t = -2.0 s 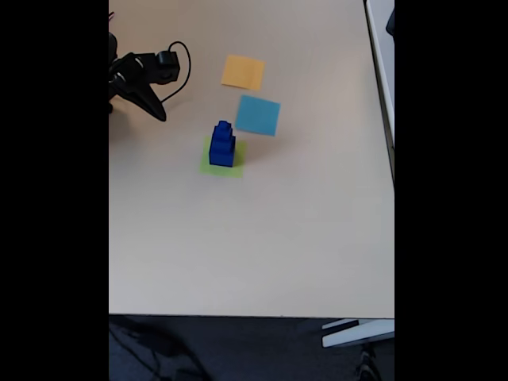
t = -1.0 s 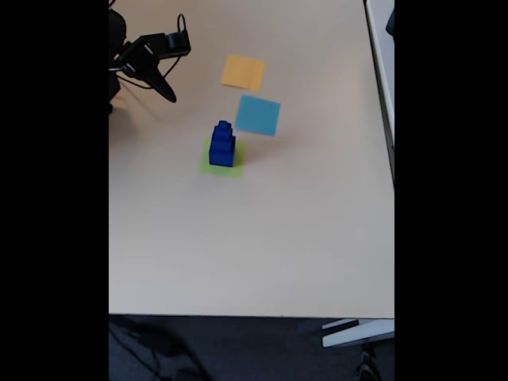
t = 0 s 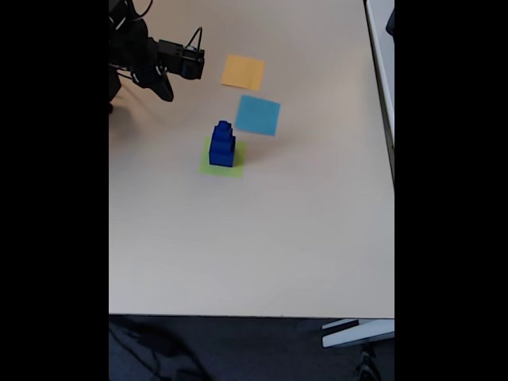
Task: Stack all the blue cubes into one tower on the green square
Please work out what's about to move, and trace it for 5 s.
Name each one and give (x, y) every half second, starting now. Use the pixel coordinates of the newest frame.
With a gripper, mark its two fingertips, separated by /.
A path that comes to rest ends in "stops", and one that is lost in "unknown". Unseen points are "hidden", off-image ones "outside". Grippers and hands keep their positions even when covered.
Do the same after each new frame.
gripper: (173, 99)/(173, 99) (190, 91)/(190, 91) (198, 87)/(198, 87) (205, 85)/(205, 85) (203, 97)/(203, 97) (195, 106)/(195, 106) (194, 109)/(194, 109) (198, 107)/(198, 107) (205, 104)/(205, 104) stops

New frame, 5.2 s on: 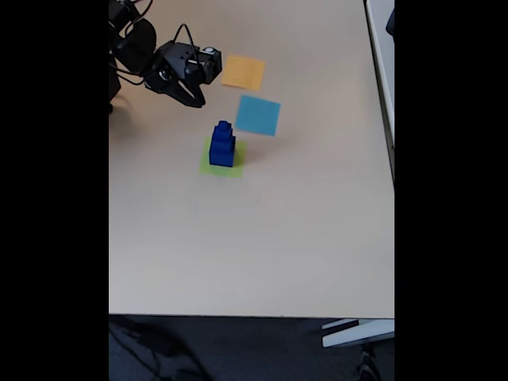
gripper: (205, 105)/(205, 105) (216, 89)/(216, 89) (218, 72)/(218, 72) (211, 68)/(211, 68) (201, 69)/(201, 69) (197, 79)/(197, 79) (189, 89)/(189, 89) (183, 90)/(183, 90) stops

